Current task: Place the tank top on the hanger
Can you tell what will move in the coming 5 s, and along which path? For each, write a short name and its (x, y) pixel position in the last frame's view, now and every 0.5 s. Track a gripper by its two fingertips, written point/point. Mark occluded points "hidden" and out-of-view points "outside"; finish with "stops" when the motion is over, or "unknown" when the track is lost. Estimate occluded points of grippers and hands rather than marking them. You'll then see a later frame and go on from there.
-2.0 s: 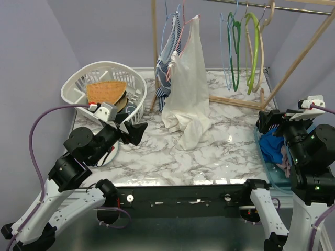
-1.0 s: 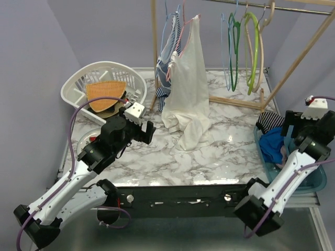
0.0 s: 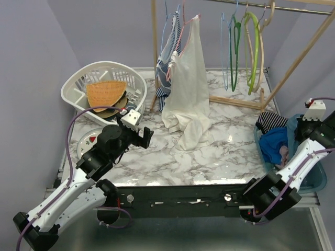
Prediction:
teal tank top: (298, 139) (301, 103) (258, 125) (217, 146) (189, 168) (184, 173) (184, 173) (184, 173) (184, 173) (184, 172) (181, 171)
robot's left gripper: (136, 121)/(153, 130) (136, 121)/(152, 130) (139, 119)/(155, 129) (143, 121)/(158, 132) (147, 130)/(160, 139) (182, 160)/(191, 172) (211, 179)/(218, 188) (216, 180)/(229, 183) (209, 185)/(220, 184) (211, 182)/(212, 182) (184, 170)/(184, 170)
robot's right gripper: (297, 132)/(297, 132) (332, 90)/(332, 90) (279, 108)/(279, 108) (224, 135)/(224, 135) (204, 140)/(207, 129) (209, 152)/(212, 139) (214, 142)/(220, 132) (214, 142)/(220, 131) (214, 141)/(220, 131) (214, 142)/(220, 131) (213, 147)/(217, 135)

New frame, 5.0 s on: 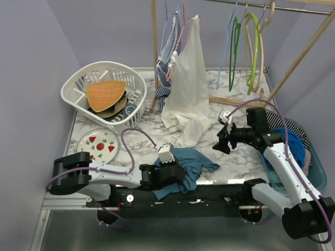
teal tank top: (181, 171) (178, 170) (177, 170) (178, 167) (191, 142) (189, 154) (184, 158) stops
robot's left gripper: (184, 170)/(184, 170) (177, 161)/(177, 161) (168, 154)/(168, 154) (165, 150)/(165, 150) (165, 120)/(165, 120) (170, 142)/(170, 142) (160, 154)/(167, 155) (158, 135)/(173, 146) (152, 139)/(167, 152) stops
robot's right gripper: (213, 147)/(217, 135) (205, 169)/(203, 155) (196, 168)/(194, 155) (195, 152)/(195, 152) (225, 110)/(225, 110) (210, 136)/(210, 136) (212, 146)/(215, 132) (243, 99)/(263, 82) (258, 56)/(279, 57) (260, 54)/(271, 54) (262, 54)/(262, 54)

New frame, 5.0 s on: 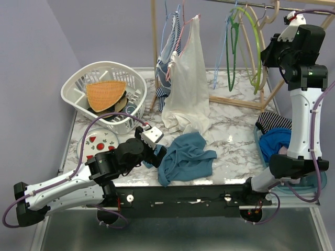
beige hanger: (260, 44) (262, 43) (273, 39) (278, 42) (278, 75) (280, 86) (215, 116) (202, 151) (195, 156) (195, 159) (200, 162)
robot's left gripper: (151, 138)/(166, 151) (151, 138)/(166, 151) (151, 138)/(166, 151) (151, 138)/(166, 152) (153, 140)/(167, 154) (155, 139)/(167, 155) (146, 126)/(158, 147) (171, 140)/(176, 161) (180, 155)/(181, 164) (183, 161)/(183, 161) (189, 165)/(189, 165)
robot's right gripper: (262, 54)/(262, 54) (266, 56)/(266, 56) (278, 54)/(278, 54) (284, 59)/(284, 59) (286, 95)/(286, 95) (289, 120)/(289, 120) (240, 129)/(240, 129) (221, 153)/(221, 153) (219, 156)/(219, 156) (216, 159)/(215, 154) (207, 163)/(206, 162)

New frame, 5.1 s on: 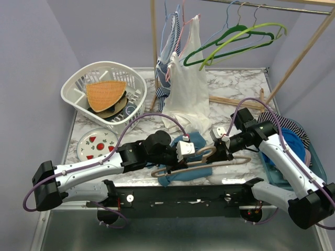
teal tank top: (184, 158) (184, 158) (184, 158) (184, 158) (184, 158) (184, 158) (183, 158) (182, 158) (178, 158) stops
beige hanger: (201, 163) (200, 163) (207, 159) (222, 148) (222, 150) (221, 151) (220, 154) (223, 151) (226, 147) (226, 145) (224, 143)
robot's left gripper: (189, 165)/(189, 165) (187, 164)/(187, 164) (177, 147)/(183, 161) (156, 150)/(170, 157) (155, 162)/(165, 164) (160, 165)/(160, 165) (163, 154)/(163, 154) (162, 142)/(162, 142) (147, 154)/(147, 154) (151, 146)/(163, 150) (172, 153)/(183, 159)
robot's right gripper: (206, 162)/(206, 162) (205, 164)/(203, 160) (208, 160)/(208, 160) (223, 146)/(223, 146) (222, 147)/(222, 147) (221, 148)/(221, 148) (220, 150)/(220, 150) (224, 144)/(224, 144) (227, 141)/(227, 141) (223, 144)/(223, 144) (224, 139)/(224, 139)

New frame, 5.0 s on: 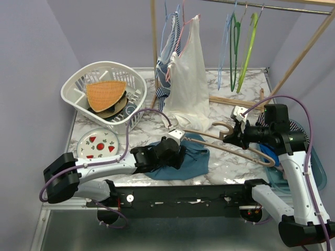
beige hanger: (224, 143) (224, 143) (224, 143) (223, 146) (219, 151) (206, 150) (192, 145) (187, 152) (186, 155) (179, 157) (173, 162)
robot's left gripper: (172, 153)/(183, 159) (175, 153)/(179, 154) (177, 148)/(177, 148) (156, 140)/(156, 140) (159, 141)/(159, 141) (165, 141)/(165, 141) (163, 139)/(170, 144) (164, 138)/(171, 158) (175, 153)/(175, 160) (167, 163)/(167, 163) (159, 165)/(159, 165)
robot's right gripper: (224, 139)/(224, 139) (224, 138)/(224, 138) (224, 139)/(224, 139) (224, 143)/(224, 143) (220, 147)/(220, 147) (206, 146)/(206, 146) (197, 142)/(197, 142) (194, 149)/(194, 149) (193, 152)/(193, 152) (196, 157)/(194, 147) (200, 143)/(205, 133)

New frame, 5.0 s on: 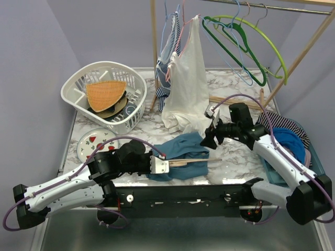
teal tank top: (180, 157) (180, 157) (180, 157) (181, 155) (182, 154) (183, 151) (186, 148) (186, 152) (186, 153) (188, 151) (195, 143)
beige hanger: (173, 162) (171, 166) (170, 164) (169, 159) (168, 153) (171, 148) (189, 138) (188, 146) (188, 147) (192, 143) (208, 126)
robot's left gripper: (159, 165)/(159, 165) (157, 166)/(157, 166) (156, 165)/(156, 165) (153, 159)/(153, 159) (152, 154)/(152, 154) (162, 152)/(162, 152) (176, 143)/(176, 143) (176, 150)/(176, 150) (179, 151)/(179, 151) (172, 126)/(177, 147) (136, 117)/(151, 136)
robot's right gripper: (200, 143)/(205, 133) (203, 152)/(206, 144) (207, 150)/(208, 148) (214, 143)/(214, 143) (221, 140)/(221, 140) (221, 129)/(221, 129) (228, 136)/(233, 121) (229, 150)/(231, 130) (223, 151)/(223, 144) (224, 150)/(224, 149) (248, 138)/(248, 137)

